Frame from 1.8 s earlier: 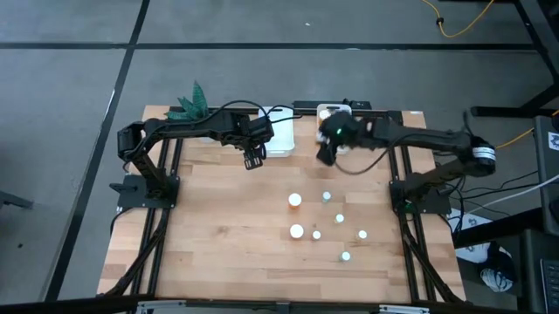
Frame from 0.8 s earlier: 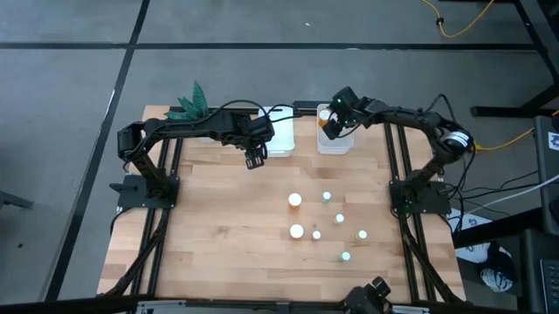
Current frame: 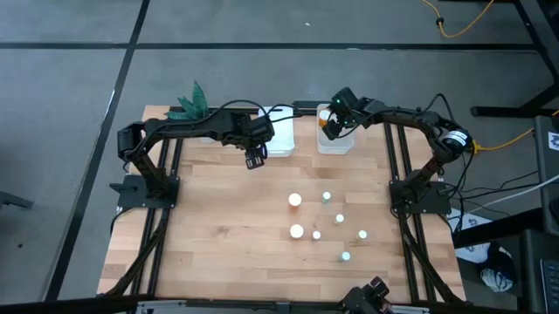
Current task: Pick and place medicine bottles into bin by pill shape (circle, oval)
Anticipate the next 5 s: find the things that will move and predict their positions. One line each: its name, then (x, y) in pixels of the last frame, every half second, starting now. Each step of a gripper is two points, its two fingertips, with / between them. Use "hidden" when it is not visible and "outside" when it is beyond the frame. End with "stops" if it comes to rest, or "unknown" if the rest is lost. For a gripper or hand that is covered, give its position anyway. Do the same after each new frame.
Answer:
robot's left gripper: (254, 139)/(258, 150) (254, 139)/(258, 150) (254, 139)/(258, 150) (242, 153)/(244, 164) (222, 167)/(223, 178) (240, 170)/(243, 181) stops
robot's right gripper: (332, 126)/(341, 119) (331, 126)/(343, 118) (325, 129)/(336, 119) (312, 171)/(321, 157) (310, 199)/(313, 180) (309, 206)/(310, 188) (296, 207)/(295, 190) (292, 207)/(291, 190) (293, 204)/(293, 191) (296, 181)/(299, 169) (322, 141)/(327, 130)

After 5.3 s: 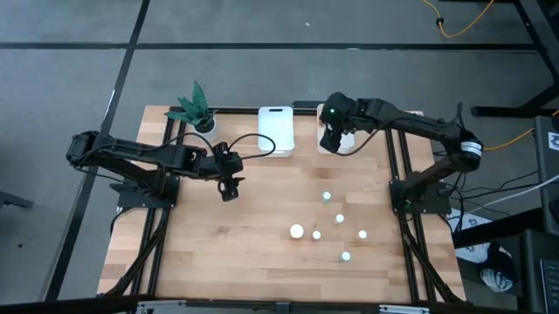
robot's right gripper: (326, 133)/(332, 123) (327, 135)/(333, 127) (329, 141)/(335, 133) (328, 140)/(335, 132) (325, 136)/(333, 127) (308, 158)/(312, 147) (314, 221)/(310, 207) (312, 228)/(311, 212) (303, 227)/(304, 210) (301, 243)/(300, 225) (300, 238)/(300, 218)

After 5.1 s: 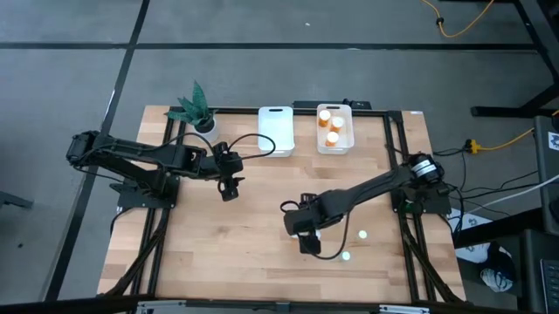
orange pill bottle with white cap: (296, 232) (296, 232) (297, 232) (297, 232) hidden hidden hidden hidden hidden (340, 134) (338, 134)
robot's right gripper: (302, 237)/(302, 219) (303, 240)/(303, 221) (297, 242)/(296, 223) (296, 239)/(295, 221) (295, 237)/(295, 223) (304, 211)/(306, 198) (336, 160)/(343, 148) (341, 140)/(349, 131) (342, 137)/(349, 130) (339, 142)/(345, 134) (338, 141)/(344, 133)

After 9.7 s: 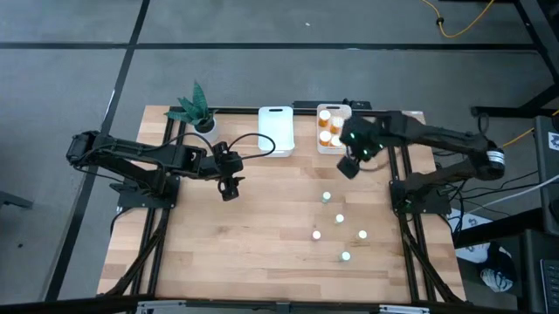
small vial of green pills: (326, 197) (326, 197) (326, 197) (326, 197) (326, 197) (326, 197) (326, 197) (326, 197) (322, 187) (303, 152) (285, 122)
robot's left gripper: (241, 166)/(244, 177) (247, 168)/(251, 179) (278, 180)/(279, 192) (305, 182)/(306, 194) (314, 187)/(314, 198) (321, 192)/(321, 202) (327, 192)/(327, 202) (329, 192)/(329, 201) (327, 187)/(327, 192) (304, 144)/(304, 150) (285, 114)/(286, 118)
robot's right gripper: (343, 169)/(352, 158) (356, 195)/(365, 184) (352, 210)/(360, 197) stops

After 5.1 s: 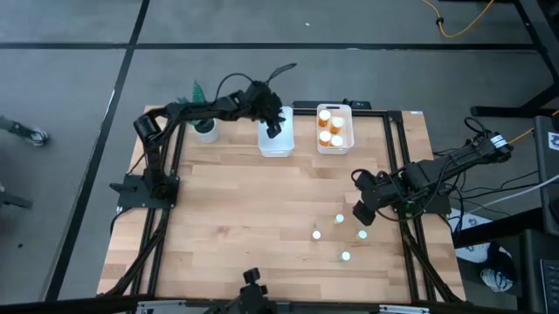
small vial of green pills: (281, 116) (282, 121) (282, 126) hidden hidden hidden (282, 131) stops
robot's left gripper: (284, 116)/(285, 120) (284, 124)/(286, 127) (283, 121)/(286, 126) (284, 119)/(287, 126) (290, 119)/(293, 126) (300, 174)/(300, 183) (297, 210)/(296, 220) (305, 229)/(305, 239) (314, 229)/(314, 239) stops

